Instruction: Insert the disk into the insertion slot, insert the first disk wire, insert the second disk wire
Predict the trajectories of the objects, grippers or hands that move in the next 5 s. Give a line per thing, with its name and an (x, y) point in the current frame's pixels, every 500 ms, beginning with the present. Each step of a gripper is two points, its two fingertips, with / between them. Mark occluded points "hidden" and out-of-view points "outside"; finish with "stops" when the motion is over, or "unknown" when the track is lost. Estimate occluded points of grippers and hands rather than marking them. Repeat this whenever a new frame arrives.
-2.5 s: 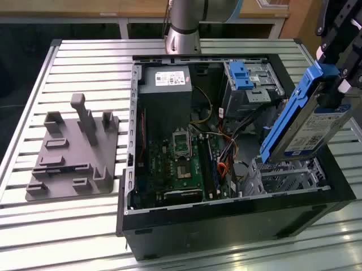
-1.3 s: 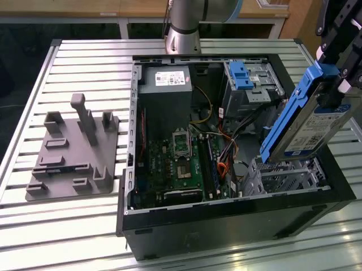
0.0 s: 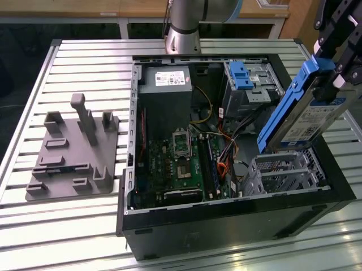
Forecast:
hard disk in blue caddy: (309, 108) (310, 108) (312, 107) (313, 107) (314, 108) (314, 109) (314, 110) (314, 111) (313, 113) (312, 114) (311, 116)
gripper: (304, 74)/(314, 87) (304, 74)/(314, 87) (306, 73)/(316, 87) (308, 73)/(318, 86) (308, 73)/(318, 86) (308, 74)/(319, 87) (308, 75)/(318, 88) (308, 77)/(318, 90) (308, 78)/(318, 91) (307, 80)/(317, 93) (306, 82)/(316, 95)

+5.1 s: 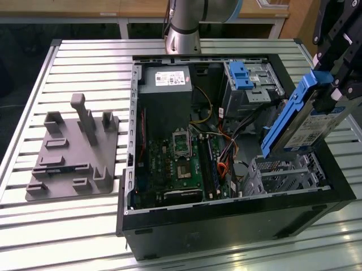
hard disk in blue caddy: (311, 116) (310, 118) (309, 119) (308, 121) (307, 123) (306, 124) (306, 126) (305, 128) (304, 130) (303, 131) (302, 133)
gripper: (306, 82)/(315, 95) (305, 84)/(315, 97) (304, 85)/(314, 98) (304, 87)/(313, 100) (303, 89)/(313, 102) (303, 91)/(312, 104) (302, 92)/(311, 105) (301, 94)/(310, 107) (301, 96)/(310, 108) (301, 97)/(310, 110) (300, 99)/(309, 112)

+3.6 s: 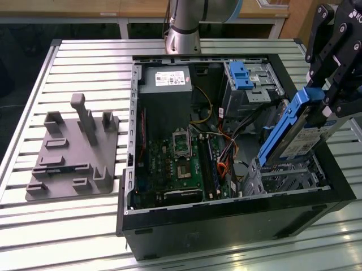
hard disk in blue caddy: (304, 128) (304, 130) (303, 132) (302, 134) (301, 135) (300, 138) (298, 140) (297, 144) (294, 147) (291, 152) (285, 158)
gripper: (301, 95)/(310, 107) (301, 96)/(310, 109) (301, 98)/(310, 110) (300, 99)/(309, 112) (298, 102)/(307, 114) (297, 104)/(306, 116) (296, 107)/(304, 119) (294, 111)/(302, 123) (292, 115)/(300, 127) (290, 119)/(297, 131) (287, 122)/(296, 135)

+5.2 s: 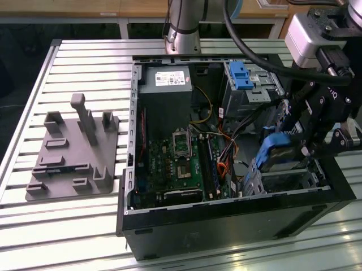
hard disk in blue caddy: (282, 161) (279, 167) (276, 173) (274, 176) stops
gripper: (286, 121)/(297, 137) (285, 118)/(298, 139) (285, 118)/(298, 139) (285, 118)/(298, 139) (285, 118)/(298, 139) (286, 118)/(298, 139) (286, 117)/(297, 137) (287, 117)/(298, 137) (290, 116)/(302, 136) (292, 115)/(304, 134) (294, 116)/(307, 135)

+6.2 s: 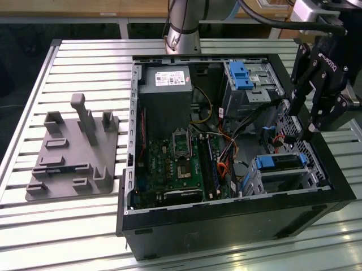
gripper: (291, 106)/(304, 122) (293, 107)/(305, 122) (292, 109)/(303, 124) (290, 110)/(300, 125) (289, 111)/(300, 126) (288, 112)/(299, 126) (287, 113)/(299, 127) (288, 116)/(297, 127) stops

